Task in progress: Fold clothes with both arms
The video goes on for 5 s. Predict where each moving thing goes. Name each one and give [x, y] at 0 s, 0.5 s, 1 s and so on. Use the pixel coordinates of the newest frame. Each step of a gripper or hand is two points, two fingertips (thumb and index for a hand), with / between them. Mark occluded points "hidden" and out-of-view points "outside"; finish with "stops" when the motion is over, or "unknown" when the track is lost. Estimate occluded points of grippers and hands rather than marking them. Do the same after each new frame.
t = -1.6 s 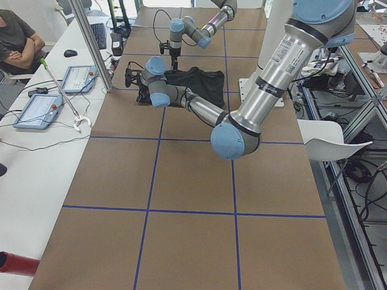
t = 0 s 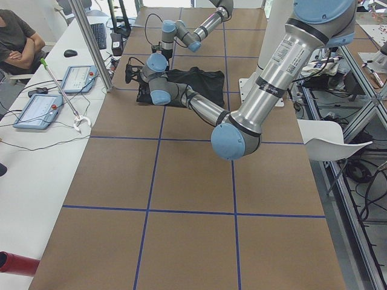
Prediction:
robot's left gripper: [139, 96]/[140, 80] [138, 96]/[139, 80] [138, 95]/[139, 80] [138, 96]/[139, 80] [139, 96]/[139, 81] [140, 99]/[140, 84] [144, 102]/[144, 87] stops
robot's right gripper: [166, 74]/[166, 72] [166, 74]/[166, 73] [165, 68]/[165, 68] [172, 63]/[172, 63] [171, 61]/[170, 59] [172, 56]/[175, 54] [191, 63]/[196, 60] [210, 74]/[213, 66] [216, 76]/[215, 67] [218, 78]/[214, 68] [218, 79]/[214, 69]

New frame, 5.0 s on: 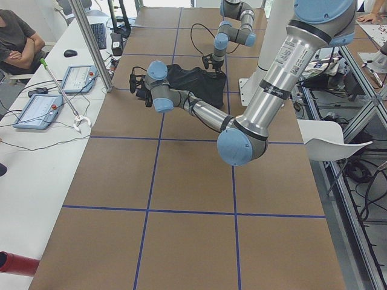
human hand on the right: [361, 16]/[357, 20] [361, 16]/[357, 20] [361, 16]/[357, 20] [364, 16]/[361, 20] [371, 14]/[370, 20] outside outside outside outside outside outside
robot's left gripper: [147, 104]/[147, 88] [147, 103]/[147, 88] [147, 102]/[148, 87] [147, 102]/[148, 87] [152, 102]/[152, 87] [183, 103]/[182, 89] [205, 105]/[205, 92] [211, 109]/[210, 96] [215, 110]/[214, 97] [216, 109]/[215, 98] [216, 104]/[216, 102]
robot's right gripper: [218, 79]/[214, 69] [217, 78]/[213, 68] [217, 75]/[214, 65] [219, 67]/[216, 57] [217, 62]/[215, 54] [208, 57]/[207, 50] [206, 55]/[205, 50] stops

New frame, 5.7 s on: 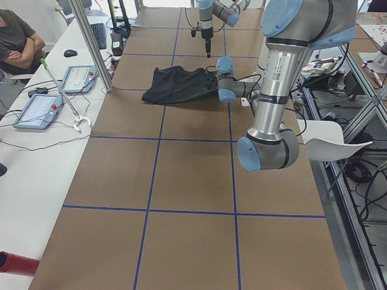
robot's right gripper: [210, 58]/[211, 53] [219, 71]/[221, 65] [224, 75]/[226, 69] [224, 78]/[226, 71] [224, 79]/[226, 72] [224, 78]/[225, 76] [223, 76]/[223, 76] [224, 73]/[224, 73] [224, 72]/[224, 72] [229, 70]/[230, 70] [234, 67]/[234, 67]

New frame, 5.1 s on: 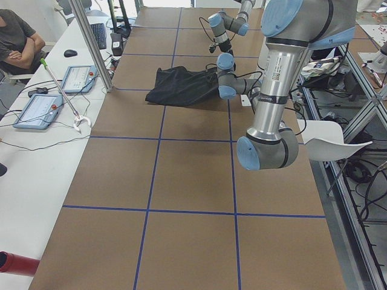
black T-shirt: [187, 86] [185, 85] [180, 85] [174, 86] [170, 86] [167, 86] [164, 86] [162, 86] stops
robot's left gripper: [224, 86]/[223, 86] [218, 77]/[218, 77] [196, 72]/[196, 72] [178, 73]/[177, 72] [167, 80]/[167, 79] [155, 82]/[155, 82] [149, 84]/[149, 84] [144, 83]/[144, 82] [141, 82]/[140, 81] [141, 84]/[134, 72] [141, 85]/[134, 72]
robot's right gripper: [233, 66]/[233, 66] [221, 61]/[221, 61] [205, 58]/[205, 58] [186, 56]/[186, 56] [171, 55]/[171, 55] [166, 56]/[166, 56] [162, 58]/[162, 58] [161, 58]/[161, 58] [159, 58]/[163, 56] [154, 55]/[164, 51] [158, 61]/[165, 57]

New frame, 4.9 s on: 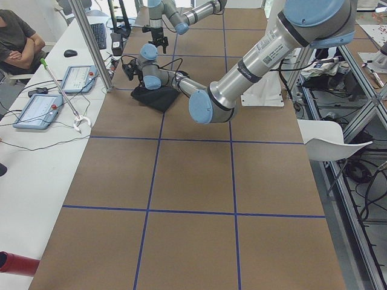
robot's left gripper: [140, 84]/[133, 71] [143, 96]/[137, 83] [146, 111]/[141, 97] [145, 113]/[140, 99] [145, 113]/[140, 100] [145, 113]/[140, 99] [145, 112]/[140, 98] [145, 112]/[140, 98] [145, 111]/[140, 97] [149, 112]/[146, 96] [148, 138]/[150, 122]
robot's right gripper: [156, 58]/[165, 55] [161, 67]/[165, 63] [164, 71]/[164, 65] [166, 74]/[166, 70] [162, 69]/[162, 69] [160, 66]/[160, 66] [156, 66]/[156, 66] [156, 69]/[156, 69] [152, 65]/[152, 62] [147, 48]/[148, 42] [157, 28]/[156, 22]

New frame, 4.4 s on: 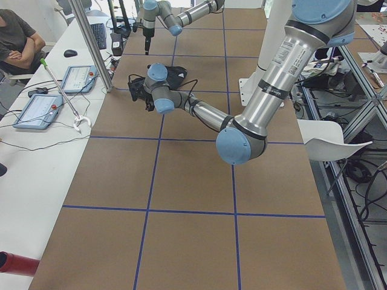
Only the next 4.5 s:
robot's left gripper: [148, 109]/[144, 94] [149, 133]/[150, 117] [143, 161]/[149, 145] [140, 179]/[150, 162] [141, 193]/[152, 175] [151, 198]/[160, 180] [166, 203]/[172, 183] [169, 210]/[175, 189] [168, 209]/[173, 188] [167, 207]/[173, 187]
robot's right gripper: [147, 52]/[148, 47] [155, 31]/[155, 24] [167, 18]/[165, 12] [173, 9]/[173, 4] [178, 6]/[178, 1] [190, 4]/outside [197, 5]/[197, 1] [200, 6]/[200, 2] [200, 4]/outside [197, 3]/outside

